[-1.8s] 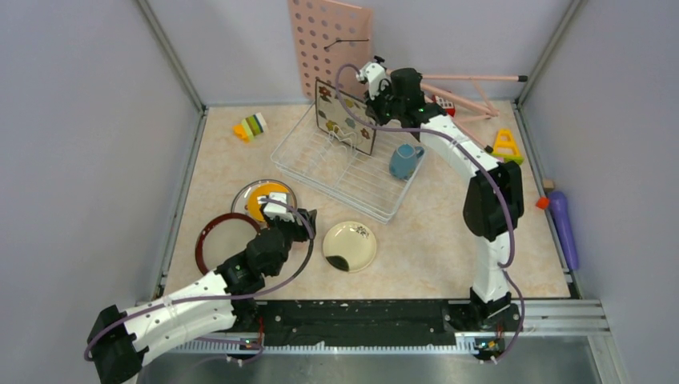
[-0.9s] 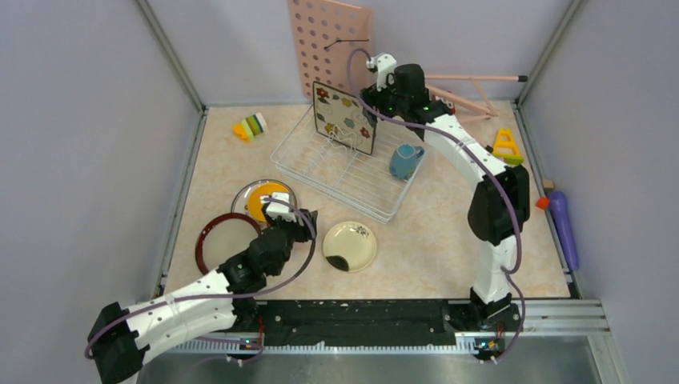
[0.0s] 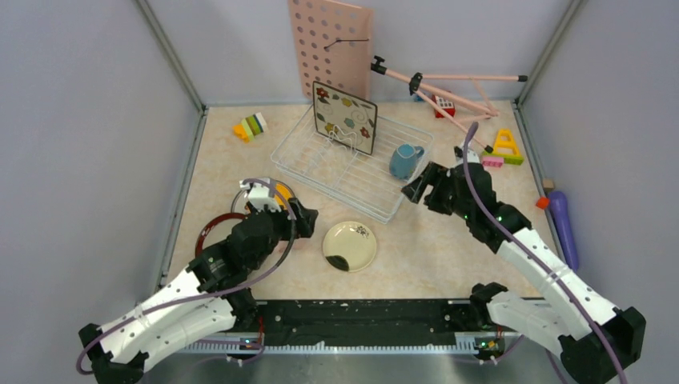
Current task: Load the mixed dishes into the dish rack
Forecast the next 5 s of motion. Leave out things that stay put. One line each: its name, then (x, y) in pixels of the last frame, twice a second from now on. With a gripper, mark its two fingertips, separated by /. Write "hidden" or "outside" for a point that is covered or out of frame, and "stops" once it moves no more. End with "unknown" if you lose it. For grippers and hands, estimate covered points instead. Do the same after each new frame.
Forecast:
pink mug: (293, 230) (293, 230) (293, 230) (293, 230) (293, 230) (301, 235) (320, 230) (356, 201) (370, 184) stops
robot's left gripper: (289, 212)/(316, 211) (284, 224)/(311, 221) (267, 226)/(293, 214) (269, 228)/(284, 223) (278, 227)/(278, 227) (287, 230)/(287, 230) (301, 226)/(301, 226) (342, 194)/(342, 194) (353, 177)/(353, 177) (358, 179)/(358, 179) (357, 183)/(358, 179)
robot's right gripper: (404, 189)/(424, 196) (402, 210)/(417, 219) (401, 191)/(411, 199) (410, 185)/(411, 185) (406, 180)/(418, 188) (411, 187)/(412, 187) (410, 170)/(437, 176) (387, 202)/(400, 194) (379, 200)/(382, 190) (376, 195)/(377, 185) (374, 189)/(377, 183)

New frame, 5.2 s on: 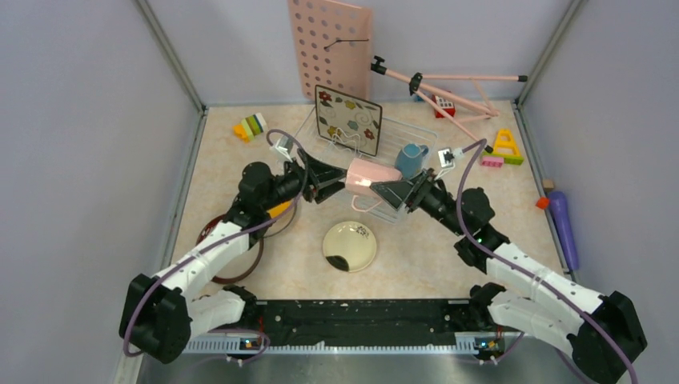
pink mug: (372, 180) (384, 169) (394, 185) (392, 191) stops
yellow bowl: (272, 200) (272, 200) (272, 200) (272, 200) (272, 200) (272, 200) (271, 198) (271, 199) (273, 200) (267, 193) (286, 179)
robot's left gripper: (345, 184)/(348, 171) (299, 191)/(316, 180) (285, 199)/(305, 190) (277, 204)/(298, 195) (265, 218)/(289, 204) (270, 222)/(288, 205) (270, 223)/(284, 205) (274, 232)/(280, 211) (271, 223)/(273, 212) (259, 214)/(259, 214) (287, 192)/(287, 192)
robot's right gripper: (373, 183)/(382, 181) (381, 164)/(403, 171) (386, 174)/(410, 181) (381, 184)/(405, 189) (378, 180)/(408, 188) (381, 168)/(412, 178) (382, 164)/(413, 174) (381, 163)/(411, 171) (381, 162)/(411, 171) (379, 163)/(409, 170) (349, 185)/(369, 176)

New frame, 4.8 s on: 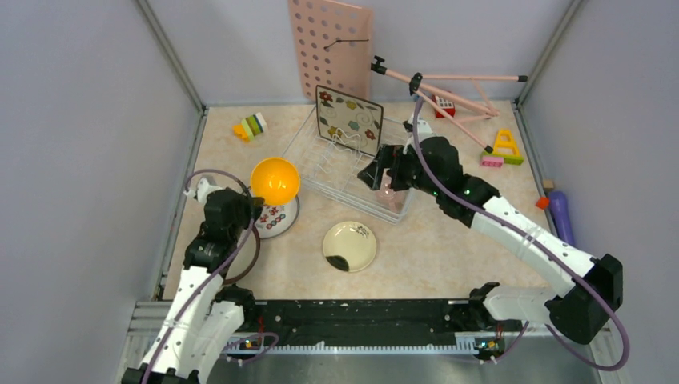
pink mug: (389, 193) (389, 193) (389, 193) (389, 193) (389, 193) (389, 193) (389, 193) (389, 193) (388, 191) (370, 184) (355, 179)
yellow bowl: (275, 181) (298, 177) (321, 173) (332, 171) (339, 165) (385, 154) (444, 148) (477, 150) (472, 151) (438, 160) (406, 174)
robot's left gripper: (261, 199)/(261, 199) (308, 181)/(308, 181) (316, 180)/(316, 180) (316, 181)/(316, 181) (318, 184)/(318, 182) (317, 190)/(327, 183) (353, 176)/(379, 180) (374, 185)/(401, 189) (379, 182)/(403, 187) (352, 170)/(375, 174) (339, 165)/(361, 168)
robot's right gripper: (359, 174)/(386, 172) (347, 190)/(363, 179) (346, 183)/(357, 170) (338, 188)/(349, 176) (341, 181)/(348, 175) (378, 160)/(394, 158) (438, 168)/(460, 170) (457, 167)/(480, 171) (454, 167)/(477, 170) (425, 172)/(447, 170) (388, 183)/(404, 173)

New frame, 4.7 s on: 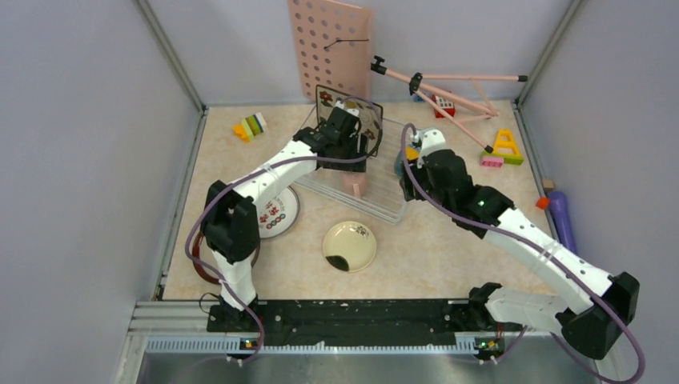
pink mug: (355, 179) (355, 179) (355, 179) (356, 180) (361, 181) (361, 181) (361, 181) (361, 181) (361, 181) (362, 180) (373, 153)
yellow bowl: (412, 168) (400, 180) (389, 193) stops
robot's left gripper: (342, 167)/(364, 169) (337, 164)/(358, 166) (338, 164)/(358, 166) (340, 164)/(359, 165) (352, 161)/(369, 172) (354, 156)/(375, 175) (297, 144)/(325, 142) (269, 190)/(296, 183) (264, 203)/(291, 196) stops
robot's right gripper: (404, 180)/(424, 174) (379, 181)/(395, 169) (382, 191)/(405, 170) (375, 195)/(398, 175) (382, 189)/(406, 177) (378, 189)/(400, 175) (373, 181)/(394, 163) (355, 176)/(379, 163) (349, 175)/(367, 162) (353, 171)/(370, 163) (374, 136)/(396, 143)

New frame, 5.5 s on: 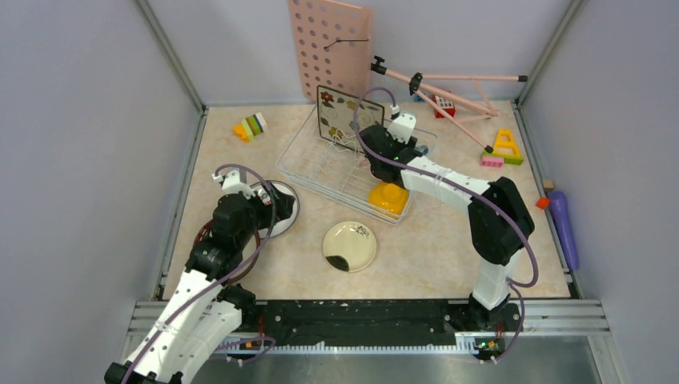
robot's left gripper: (267, 206)/(292, 197) (267, 207)/(293, 198) (269, 208)/(294, 199) (270, 208)/(295, 199) (268, 218)/(291, 204) (277, 239)/(299, 223) (274, 247)/(294, 230) (246, 234)/(272, 218) (244, 233)/(261, 225) (249, 235)/(249, 235) (247, 214)/(247, 214)
robot's right gripper: (379, 148)/(399, 155) (366, 152)/(387, 151) (369, 159)/(388, 152) (371, 156)/(400, 154) (367, 149)/(399, 145) (373, 198)/(401, 193) (389, 229)/(413, 226) (381, 230)/(405, 227) (382, 226)/(405, 219) (391, 218)/(415, 210) (387, 219)/(410, 212)

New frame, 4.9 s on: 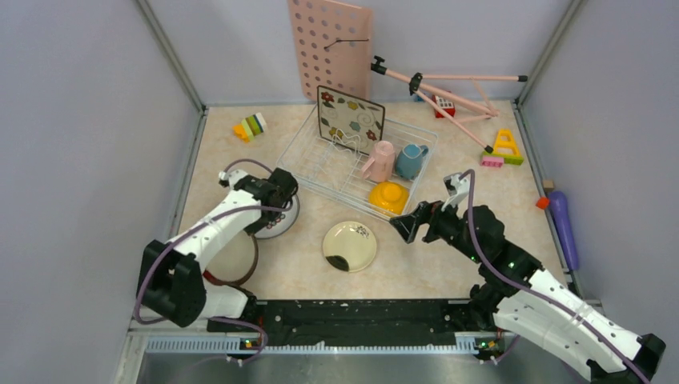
red-rimmed round plate: (224, 251) (245, 227) (262, 214) (276, 211) (292, 212) (303, 170) (330, 130) (330, 128) (327, 115) (335, 125) (340, 138)
robot's left gripper: (245, 227)/(245, 227) (250, 193)/(250, 193) (271, 187)/(271, 187) (281, 182)/(281, 182) (261, 178)/(279, 152) (223, 184)/(249, 167) (243, 199)/(271, 188) (253, 202)/(280, 193) stops
robot's right gripper: (391, 219)/(415, 211) (347, 236)/(365, 224) (292, 216)/(314, 198) (289, 208)/(296, 203) (303, 206)/(307, 202) (313, 162)/(318, 158) (346, 118)/(350, 114) (339, 125)/(342, 121) (335, 103)/(338, 98) (344, 112)/(347, 107) (347, 130)/(350, 126)

